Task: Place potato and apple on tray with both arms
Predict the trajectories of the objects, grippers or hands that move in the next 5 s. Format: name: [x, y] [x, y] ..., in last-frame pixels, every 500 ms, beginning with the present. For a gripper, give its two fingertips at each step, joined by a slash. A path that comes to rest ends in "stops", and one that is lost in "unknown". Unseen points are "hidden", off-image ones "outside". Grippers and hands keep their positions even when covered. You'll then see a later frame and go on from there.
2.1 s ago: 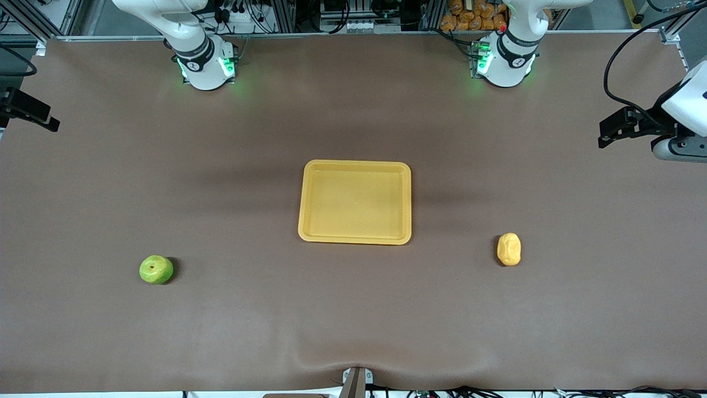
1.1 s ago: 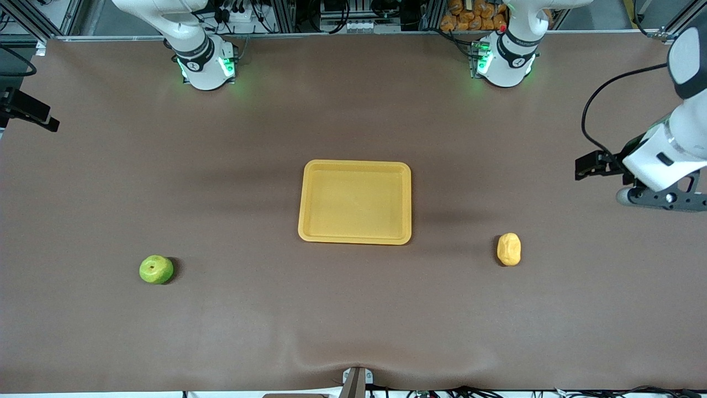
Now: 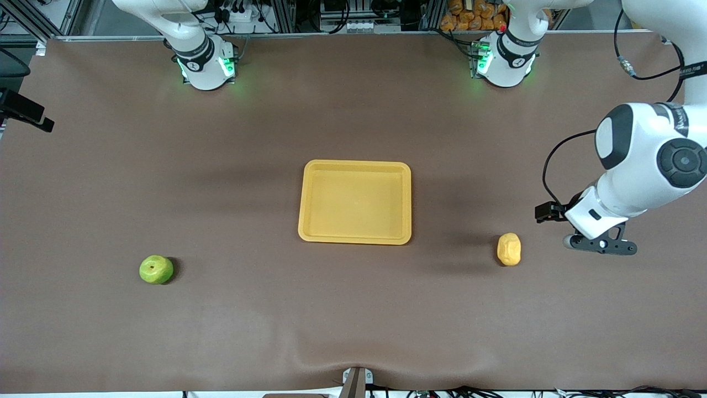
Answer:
yellow potato: [509, 249] [509, 249] [509, 249] [509, 249] [509, 249] [509, 250] [495, 236] hidden hidden hidden hidden
robot's left gripper: [541, 224]/[579, 228] [532, 234]/[568, 238] [517, 251]/[550, 252] [504, 249]/[535, 251] [496, 251]/[525, 253] [502, 254]/[519, 255] [491, 240]/[509, 240] [449, 221]/[468, 220] [409, 198]/[428, 196] [395, 185]/[412, 183] [388, 194]/[404, 191]
robot's right gripper: [1, 123]/[48, 127] [5, 126]/[51, 131] [5, 133]/[50, 138] [21, 153]/[64, 159] [48, 188]/[88, 193] [64, 209]/[102, 214] [83, 234]/[119, 238] [102, 253]/[136, 257] [113, 265]/[144, 270] [127, 272]/[157, 276] [134, 273]/[162, 277]

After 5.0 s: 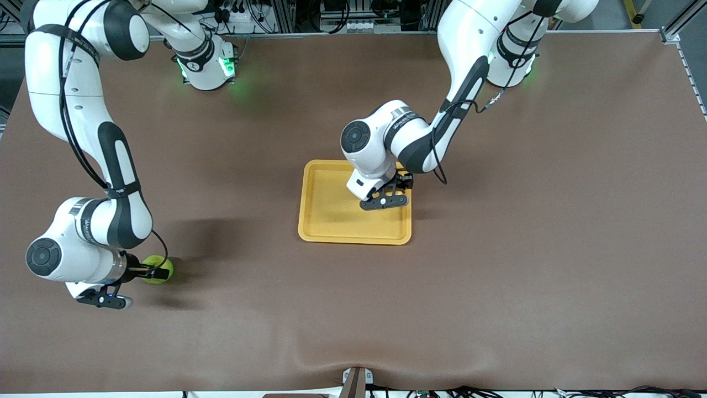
green apple: [156, 270] [161, 263] [171, 252] [197, 239] [233, 229] [270, 214] [300, 204] [315, 200] [320, 198] stops
robot's left gripper: [388, 194]/[404, 192] [389, 198]/[406, 195] [384, 202]/[412, 199] [380, 205]/[410, 202] [425, 223]/[460, 217] [506, 226]/[547, 220] [566, 184]/[612, 181] [570, 143]/[617, 145] [580, 132]/[627, 137] [592, 131]/[641, 136] [591, 136]/[640, 141]
robot's right gripper: [135, 272]/[163, 277] [145, 267]/[170, 271] [158, 251]/[183, 254] [184, 235]/[210, 241] [220, 225]/[246, 233] [257, 210]/[283, 218] [289, 198]/[315, 206] [310, 193]/[334, 201] [310, 195]/[333, 203] [308, 194]/[334, 204] [299, 195]/[326, 207]

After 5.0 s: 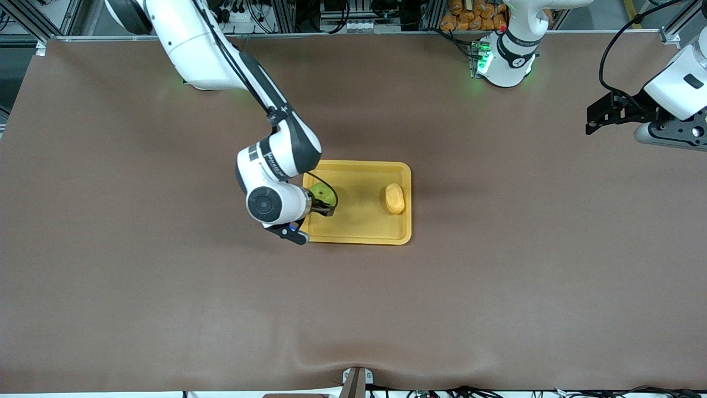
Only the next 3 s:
robot's right gripper: [300, 195]/[327, 207] [274, 214]/[302, 229] [211, 225]/[238, 245] [145, 214]/[175, 235] [95, 179]/[132, 194] [46, 139]/[90, 149] [15, 128]/[60, 135]

